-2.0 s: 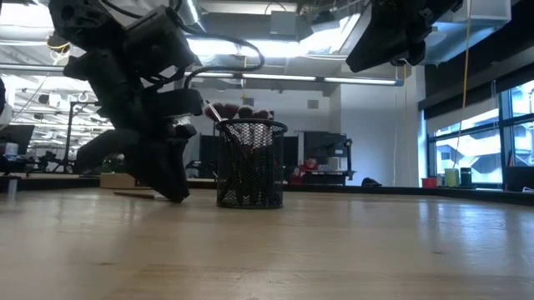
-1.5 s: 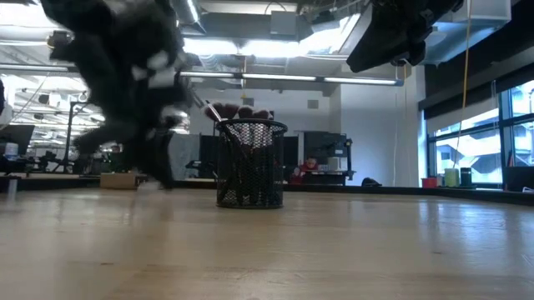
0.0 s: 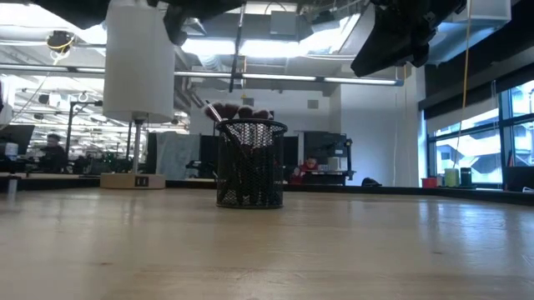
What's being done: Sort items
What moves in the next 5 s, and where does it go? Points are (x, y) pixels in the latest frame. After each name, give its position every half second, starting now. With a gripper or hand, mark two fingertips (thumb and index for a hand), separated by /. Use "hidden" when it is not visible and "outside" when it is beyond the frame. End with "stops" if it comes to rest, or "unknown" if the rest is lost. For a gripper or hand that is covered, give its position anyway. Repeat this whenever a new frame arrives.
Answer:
slim makeup brush with silver ferrule: (238, 45) (253, 97) (244, 142) stops
human hand: outside outside outside outside outside outside outside outside outside (76, 165)/(72, 171) (177, 172)/(173, 178)
robot's left gripper: (244, 1)/(244, 1) (257, 55)/(257, 54) (259, 50)/(266, 46) (242, 10)/(255, 6) outside (241, 38)/(244, 33) (213, 39)/(214, 35) (208, 52)/(209, 48) (207, 50)/(209, 46) (207, 50)/(209, 46) (213, 48)/(216, 44)
robot's right gripper: (353, 68)/(357, 74) (353, 68)/(357, 73) (354, 69)/(358, 74) (349, 64)/(354, 72) (389, 134)/(395, 138) (458, 122)/(463, 123) (497, 125)/(501, 125) outside outside outside (426, 117)/(426, 117)

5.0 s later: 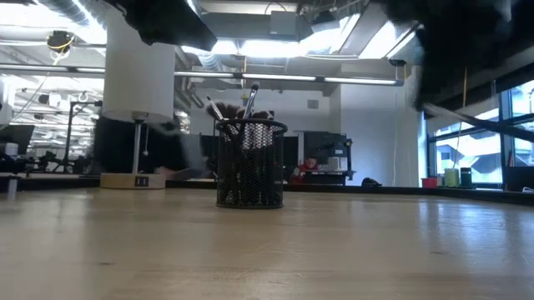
small black makeup brush: (422, 104) (314, 40) (266, 97) (261, 152) (259, 155) stops
human hand: (177, 172)/(173, 178) (286, 165)/(282, 172) (411, 165)/(409, 173) outside outside outside outside outside outside outside outside
robot's left gripper: (213, 48)/(216, 44) (215, 44)/(217, 41) (214, 45)/(216, 42) (215, 47)/(217, 44) (197, 21)/(199, 17) (180, 17)/(179, 9) (176, 46)/(175, 41) (175, 63)/(174, 58) (165, 66)/(164, 61) (159, 60)/(157, 54) (151, 84)/(148, 78)
robot's right gripper: (426, 117)/(426, 117) (288, 16)/(288, 16) (261, 53)/(261, 53) (254, 65)/(266, 73) outside outside (392, 13)/(388, 17) (407, 67)/(406, 68) (422, 73)/(421, 73) (431, 69)/(431, 69) (430, 75)/(429, 76)

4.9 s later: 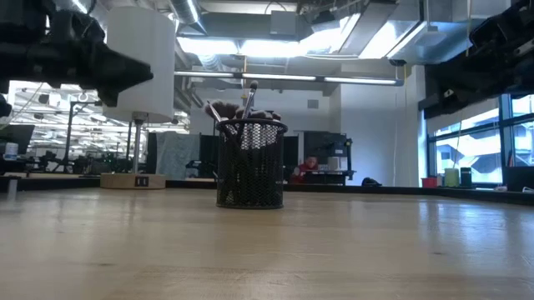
robot's left gripper: (153, 74)/(151, 68) (151, 83)/(148, 79) (147, 75)/(144, 71) stops

